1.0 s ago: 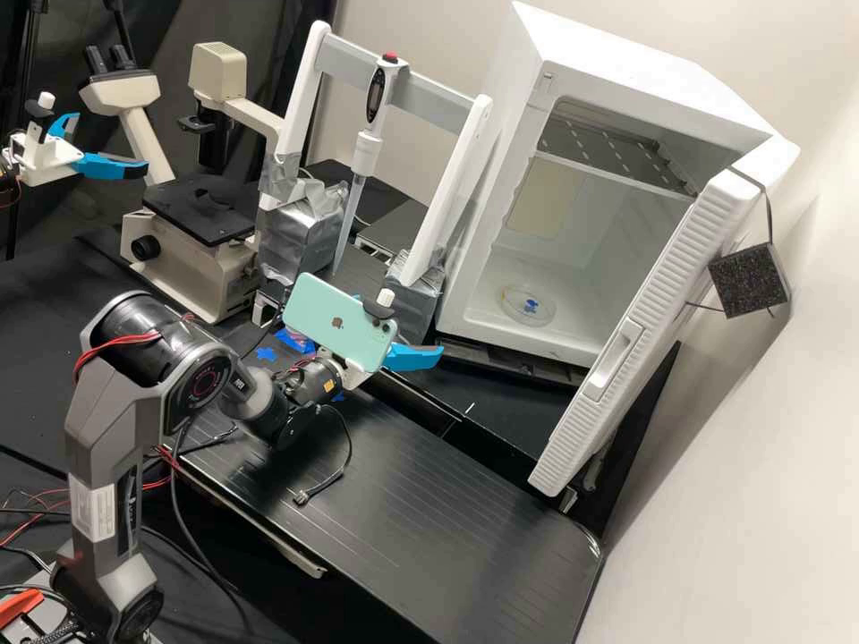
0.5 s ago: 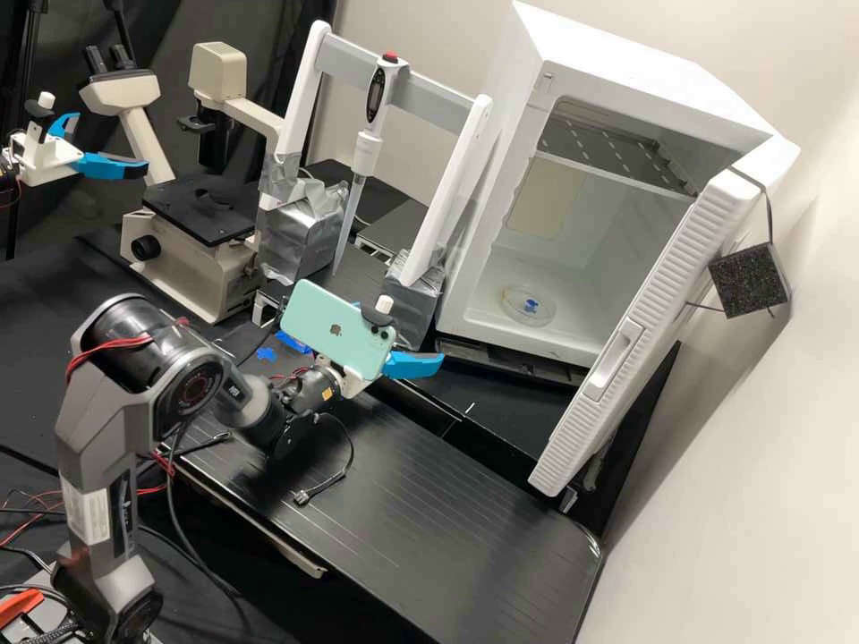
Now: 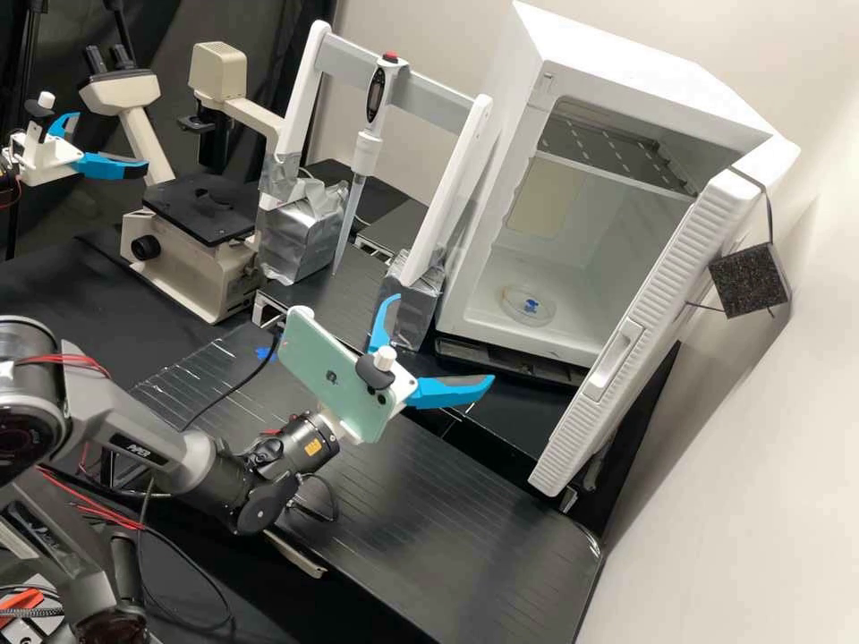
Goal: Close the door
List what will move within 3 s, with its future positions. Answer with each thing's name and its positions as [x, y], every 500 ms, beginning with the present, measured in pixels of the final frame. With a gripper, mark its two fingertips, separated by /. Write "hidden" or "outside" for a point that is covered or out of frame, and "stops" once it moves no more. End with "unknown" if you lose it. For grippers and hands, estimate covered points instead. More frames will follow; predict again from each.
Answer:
white incubator door: [670, 310] [670, 310] [670, 310] [666, 306] [646, 285] [617, 260] [607, 241]
robot's right gripper: [490, 390]/[385, 297] [574, 461]/[485, 343] [618, 486]/[535, 368] [608, 476]/[526, 360] [558, 419]/[461, 320] [519, 356]/[408, 279] [502, 298]/[381, 239]

